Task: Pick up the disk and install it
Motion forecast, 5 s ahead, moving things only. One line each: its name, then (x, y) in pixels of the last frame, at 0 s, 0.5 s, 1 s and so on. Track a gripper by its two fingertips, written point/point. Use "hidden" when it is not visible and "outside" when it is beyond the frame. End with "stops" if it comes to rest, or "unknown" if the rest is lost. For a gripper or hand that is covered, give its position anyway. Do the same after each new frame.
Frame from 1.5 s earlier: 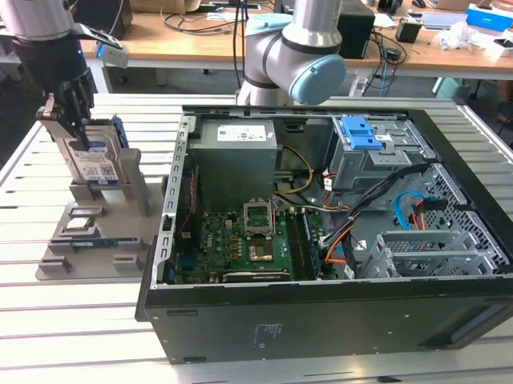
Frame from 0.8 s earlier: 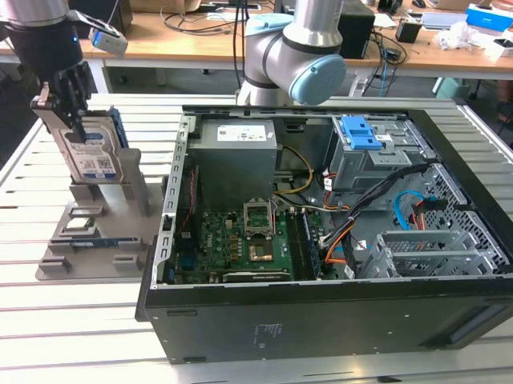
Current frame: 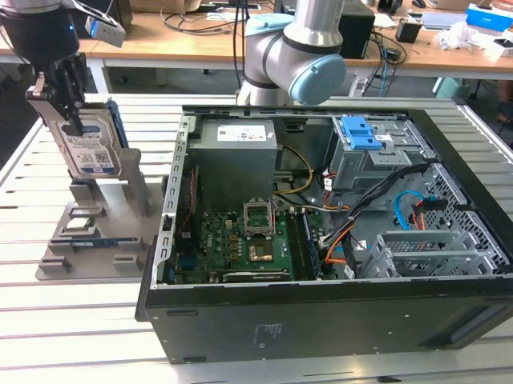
hard disk in blue caddy: (87, 142) (84, 135) (82, 128) (80, 121) (78, 114) (76, 109) (75, 104) (73, 99) (70, 90) (68, 85) (66, 79)
gripper: (72, 134)/(77, 125) (69, 127)/(74, 118) (66, 120)/(71, 110) (63, 112)/(69, 103) (60, 105)/(66, 96) (58, 99)/(64, 91) (56, 94)/(62, 85) (53, 88)/(59, 79) (49, 78)/(55, 70) (46, 73)/(52, 64) (43, 67)/(50, 59)

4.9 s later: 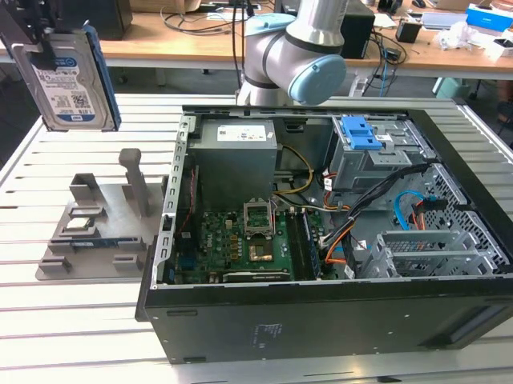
hard disk in blue caddy: (67, 81) (64, 74) (62, 67) (59, 61) (55, 49) (52, 41) (51, 40) (57, 39) (67, 39) (83, 40) (99, 40)
gripper: (44, 69)/(50, 60) (41, 61)/(47, 53) (37, 54)/(44, 46) (34, 47)/(41, 39) (28, 34)/(35, 26) (24, 24)/(32, 17) (23, 22)/(31, 15) (29, 22)/(36, 14) (41, 22)/(48, 15) (59, 22)/(66, 15) (76, 23)/(82, 16)

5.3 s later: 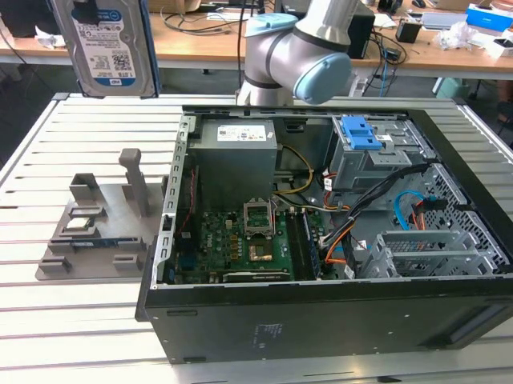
hard disk in blue caddy: (108, 40) (124, 40) (140, 41) (156, 41) (172, 42) (188, 42) (204, 42) (220, 43) (236, 43) (248, 43) (262, 44)
gripper: (87, 23)/(92, 16) (104, 24)/(109, 16) (122, 24)/(127, 17) (140, 24)/(144, 17) (158, 25)/(161, 18) (175, 25)/(178, 18) (193, 26)/(195, 18) (210, 26)/(212, 19) (227, 26)/(228, 19) (240, 27)/(240, 20) (255, 28)/(255, 21)

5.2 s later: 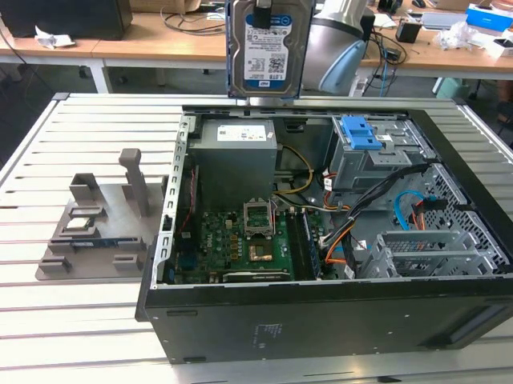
hard disk in blue caddy: (268, 44) (287, 45) (303, 45) (314, 45) (328, 46) (342, 46) (356, 47) (370, 47) (384, 48) (397, 48) (407, 48)
gripper: (261, 28)/(261, 21) (282, 28)/(281, 21) (300, 29)/(298, 22) (312, 30)/(310, 22) (326, 30)/(324, 23) (341, 31)/(339, 23) (356, 31)/(353, 24) (371, 32)/(367, 24) (386, 32)/(381, 25) (400, 33)/(395, 26) (411, 33)/(405, 26)

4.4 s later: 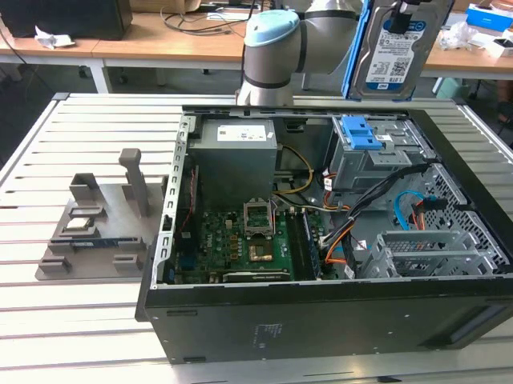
hard disk in blue caddy: (395, 48) (405, 48) (416, 49) (426, 49) (436, 50) (439, 52) (443, 57) (446, 59) (448, 62) (450, 64) (452, 66)
gripper: (398, 33)/(393, 26) (409, 33)/(403, 26) (420, 34)/(414, 26) (431, 34)/(425, 27) (442, 34)/(435, 27) (444, 36)/(438, 29) (449, 41)/(442, 34) (451, 44)/(445, 36) (454, 47)/(448, 39) (457, 50)/(450, 42) (459, 52)/(452, 44)

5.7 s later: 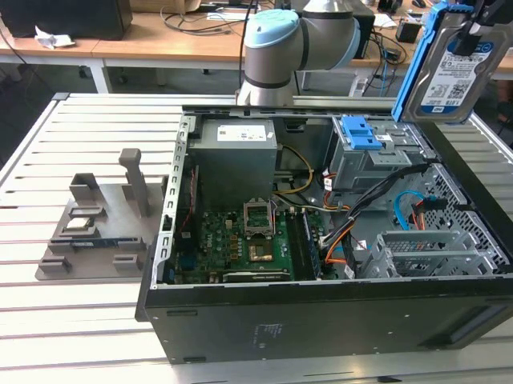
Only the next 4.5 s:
hard disk in blue caddy: (454, 69) (457, 72) (460, 75) (463, 78) (466, 81) (468, 83) (470, 86) (473, 90) (477, 95) (480, 99)
gripper: (463, 54)/(455, 46) (465, 57)/(458, 49) (468, 61)/(461, 53) (471, 64)/(464, 56) (475, 67)/(467, 59) (477, 70)/(470, 61) (480, 74)/(473, 65) (484, 78)/(476, 69) (489, 83)/(481, 73) (493, 87)/(485, 78)

